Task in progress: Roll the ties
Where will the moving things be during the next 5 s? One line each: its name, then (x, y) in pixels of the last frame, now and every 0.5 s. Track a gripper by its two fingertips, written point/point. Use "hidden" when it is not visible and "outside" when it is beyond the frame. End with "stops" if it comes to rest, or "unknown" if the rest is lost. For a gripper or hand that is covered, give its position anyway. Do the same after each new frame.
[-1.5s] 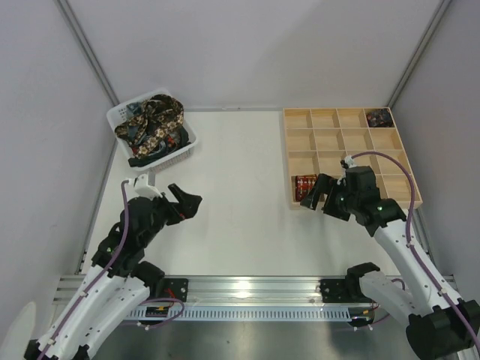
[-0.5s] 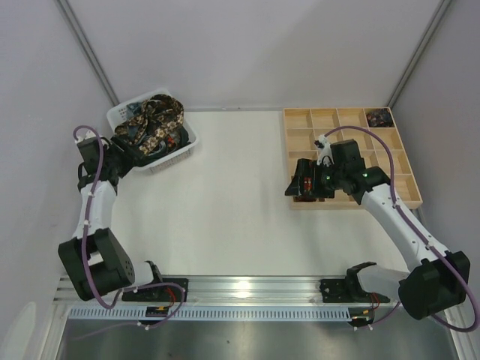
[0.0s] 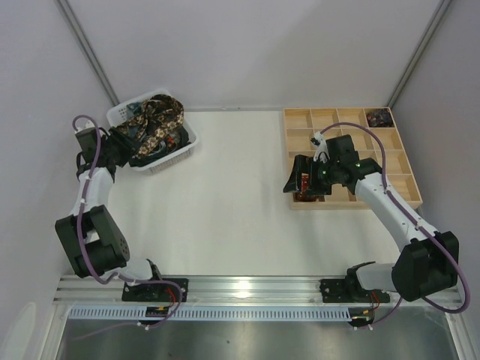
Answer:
brown floral tie: (154, 124) (154, 124) (154, 124) (153, 122) (147, 119) (138, 148) (129, 177) (163, 198) (188, 202) (204, 211) (211, 227)
robot's left gripper: (134, 152)/(141, 143) (133, 156)/(141, 146) (136, 158)/(143, 149) (142, 151)/(142, 151) (125, 98)/(125, 98) (34, 37)/(34, 37) (71, 60)/(71, 60) (216, 122)/(216, 122) (255, 124)/(255, 124) (279, 191)/(279, 191) (275, 244)/(289, 248)
robot's right gripper: (285, 190)/(305, 192) (284, 189)/(304, 191) (286, 188)/(306, 191) (286, 187)/(306, 191) (286, 184)/(306, 187) (279, 190)/(299, 191) (277, 197)/(297, 198) (280, 194)/(300, 198) (288, 190)/(310, 196) (305, 184)/(328, 193) (309, 187)/(332, 195)

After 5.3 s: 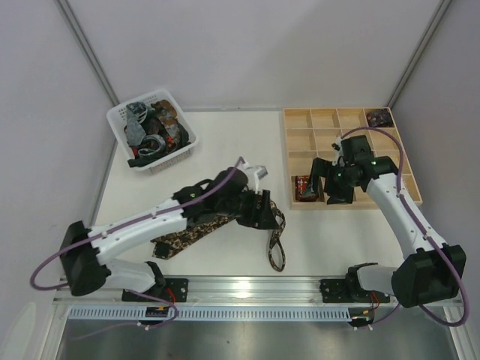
brown floral tie: (219, 223) (217, 220) (214, 217) (198, 212) (194, 209) (195, 209) (195, 209) (196, 214) (198, 221) stops
robot's left gripper: (265, 223)/(278, 226) (221, 222)/(221, 222) (215, 225)/(215, 225) (181, 225)/(181, 225) (155, 222)/(156, 221) (169, 212)/(172, 210) (175, 219)/(180, 215) (168, 218)/(173, 215) (162, 217)/(167, 215) (174, 203)/(176, 202) (176, 209)/(180, 207)
robot's right gripper: (304, 195)/(327, 201) (265, 224)/(278, 225) (260, 244)/(266, 243) (279, 249)/(287, 246) (266, 214)/(282, 211) (274, 203)/(288, 204) (276, 209)/(291, 210) (283, 217)/(284, 217) (291, 235)/(291, 235) (290, 236)/(296, 237) (277, 209)/(288, 207)

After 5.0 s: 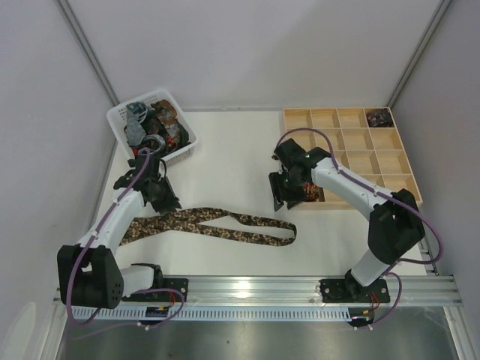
robot's left gripper: (176, 209)/(180, 207) (184, 215)/(186, 214) (185, 214)/(187, 212) (175, 217)/(179, 214) (151, 226)/(154, 223) (146, 235)/(147, 233) (135, 236)/(137, 234) (130, 228)/(136, 221) (148, 227)/(152, 221) (149, 229)/(152, 225) (143, 230)/(145, 227)
robot's right gripper: (276, 209)/(288, 207) (252, 220)/(254, 219) (254, 213)/(257, 213) (258, 207)/(261, 207) (262, 217)/(272, 215) (287, 230)/(303, 228) (285, 228)/(300, 226) (282, 216)/(298, 215) (290, 225)/(305, 225) (293, 233)/(295, 233) (294, 257)/(294, 257)

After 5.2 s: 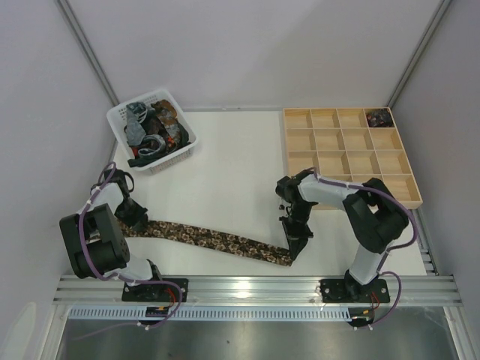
robot's left gripper: (142, 230)/(145, 227) (141, 229)/(145, 226) (144, 219)/(148, 214) (144, 221)/(149, 216) (148, 215)/(152, 210) (144, 220)/(149, 215) (138, 225)/(142, 221) (138, 224)/(141, 220) (136, 213)/(142, 205) (139, 213)/(146, 204) (140, 214)/(146, 206)
robot's right gripper: (292, 258)/(293, 258) (277, 224)/(290, 221) (282, 256)/(295, 251) (277, 249)/(283, 247) (281, 242)/(292, 242) (277, 220)/(291, 218) (286, 239)/(289, 239) (288, 237)/(292, 236) (229, 238)/(243, 218) (214, 243)/(221, 219) (214, 246)/(220, 223)

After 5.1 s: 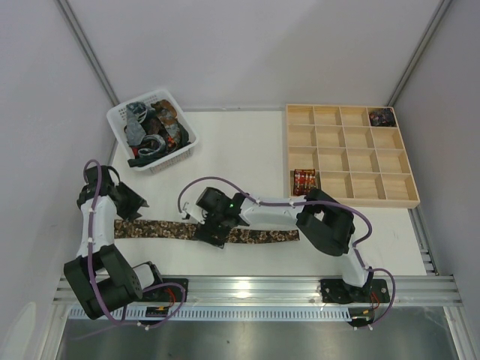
brown floral tie: (197, 232) (197, 230) (197, 230) (197, 230) (197, 230) (197, 230) (197, 230) (194, 230) (187, 230) stops
robot's left gripper: (140, 214)/(146, 206) (140, 214)/(146, 206) (139, 216)/(146, 207) (140, 219)/(146, 210) (114, 230)/(118, 224) (114, 231)/(118, 226) (116, 229)/(116, 229) (110, 229)/(110, 229) (95, 227)/(95, 227) (96, 232)/(98, 229) (104, 236)/(109, 229)
robot's right gripper: (215, 243)/(220, 222) (216, 237)/(220, 226) (219, 243)/(226, 223) (232, 238)/(240, 220) (228, 228)/(240, 209) (234, 224)/(247, 205) (235, 225)/(247, 207) (235, 227)/(247, 209) (243, 228)/(256, 212) (250, 228)/(263, 217) (258, 230)/(270, 222)

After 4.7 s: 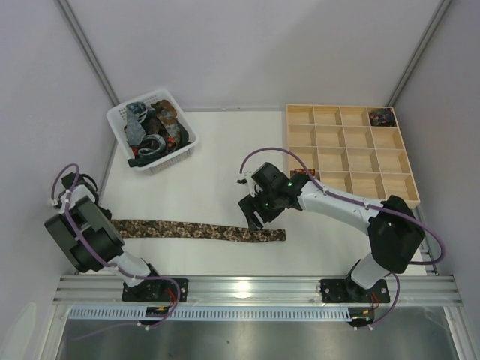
robot's left gripper: (100, 236)/(105, 229) (106, 234)/(110, 228) (112, 234)/(112, 234) (111, 234)/(111, 234) (111, 234)/(111, 234) (110, 234)/(110, 234) (109, 234)/(109, 234) (109, 234)/(109, 234) (108, 235)/(108, 235) (108, 235)/(108, 235) (111, 232)/(112, 231)
robot's right gripper: (251, 229)/(265, 218) (266, 231)/(276, 225) (276, 229)/(279, 228) (278, 230)/(281, 229) (280, 243)/(283, 241) (282, 235)/(285, 233) (276, 225)/(281, 224) (272, 224)/(280, 221) (278, 221)/(285, 220) (285, 233)/(292, 233) (263, 235)/(283, 222)

